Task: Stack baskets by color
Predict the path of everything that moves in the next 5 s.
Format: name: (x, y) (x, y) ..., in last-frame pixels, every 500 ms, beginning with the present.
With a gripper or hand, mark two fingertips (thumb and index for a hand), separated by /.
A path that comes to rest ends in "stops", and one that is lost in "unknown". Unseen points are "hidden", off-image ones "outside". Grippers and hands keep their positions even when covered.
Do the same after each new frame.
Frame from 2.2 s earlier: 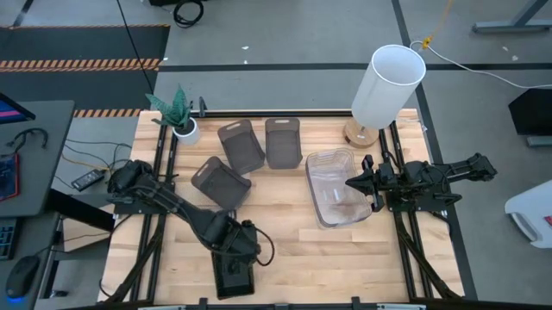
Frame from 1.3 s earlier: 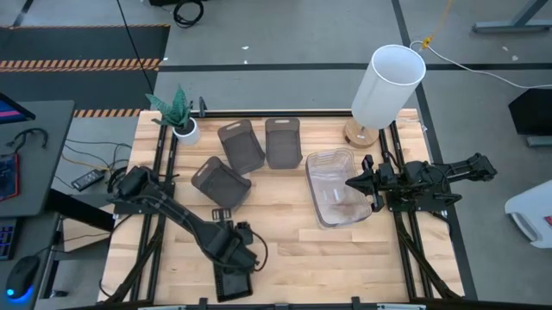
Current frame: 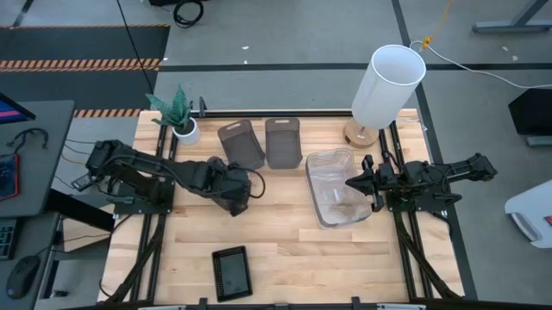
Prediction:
gray mesh basket: (221, 183) (221, 183) (221, 183) (221, 183) (222, 174) (223, 158) (227, 143) (234, 138) (237, 146) (238, 154) (239, 159)
gray mesh basket: (241, 147) (241, 147) (241, 147) (241, 147) (242, 147) (242, 147) (242, 146) (241, 148) (240, 154) (241, 162) (242, 166)
robot's left gripper: (235, 181)/(240, 190) (211, 162)/(216, 170) (201, 161)/(206, 168) (197, 168)/(205, 175) (203, 173)/(204, 174) (204, 158)/(204, 159) (215, 116)/(215, 116) (225, 114)/(225, 114) (229, 126)/(229, 126) (231, 135)/(231, 135) (230, 137)/(230, 137)

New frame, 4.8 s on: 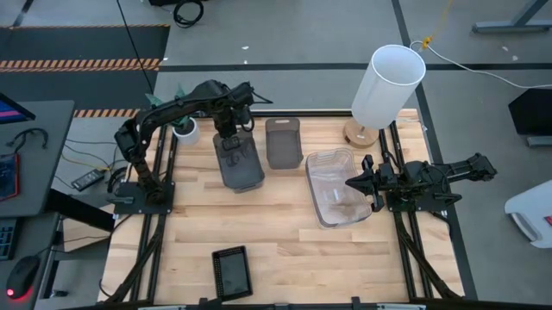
robot's left gripper: (230, 136)/(230, 136) (233, 138)/(233, 138) (232, 133)/(232, 133) (236, 137)/(236, 137) (235, 135)/(235, 135) (235, 137)/(235, 137) (235, 137)/(235, 139) (234, 131)/(236, 141) (235, 138)/(235, 139) (235, 144)/(235, 144) (235, 144)/(235, 147)

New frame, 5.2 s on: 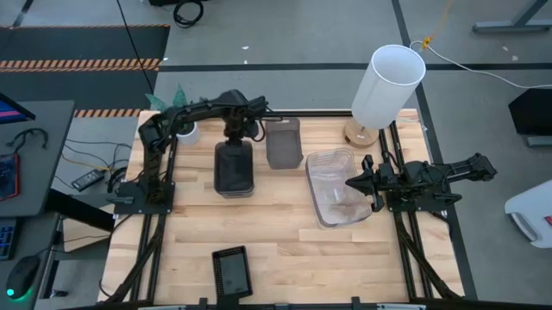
gray mesh basket: (284, 143) (284, 143) (284, 143) (284, 143) (282, 152) (279, 165) (278, 171) (278, 173) (278, 173) (277, 174) (270, 173)
robot's left gripper: (233, 142)/(233, 149) (249, 134)/(249, 142) (274, 118)/(275, 123) (276, 110)/(280, 119) (279, 143)/(280, 151) (276, 176)/(276, 184) (275, 174)/(274, 181) (276, 147)/(276, 153) (275, 146)/(275, 152) (273, 153)/(274, 154) (271, 153)/(271, 153)

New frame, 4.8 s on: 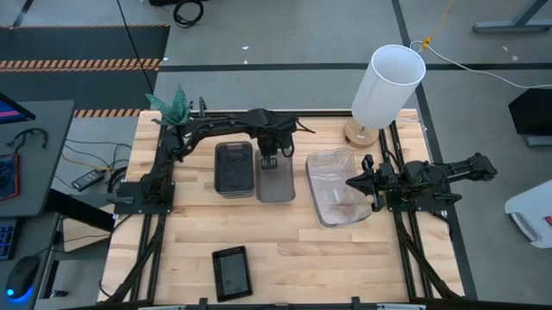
gray mesh basket: (274, 176) (261, 169) (249, 166) (240, 164) (233, 165) stops
robot's left gripper: (272, 153)/(272, 154) (261, 149)/(261, 149) (245, 133)/(245, 133) (237, 127)/(237, 127) (232, 141)/(232, 141) (225, 144)/(226, 149) (249, 129)/(251, 138) (256, 142)/(258, 149) (248, 155)/(249, 160) (222, 161)/(223, 162) (209, 179)/(209, 180)

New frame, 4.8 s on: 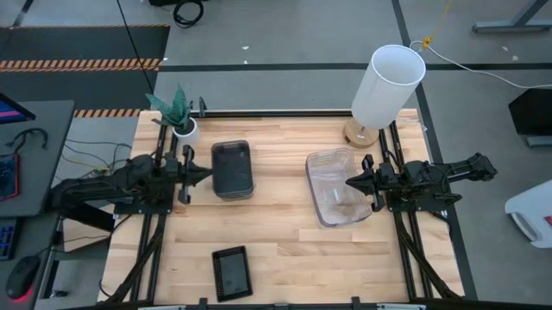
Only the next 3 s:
human hand: outside outside outside outside (1, 295)/(12, 282) (1, 286)/(16, 272) (2, 277)/(19, 262)
robot's left gripper: (214, 170)/(214, 171) (215, 182)/(215, 183) stops

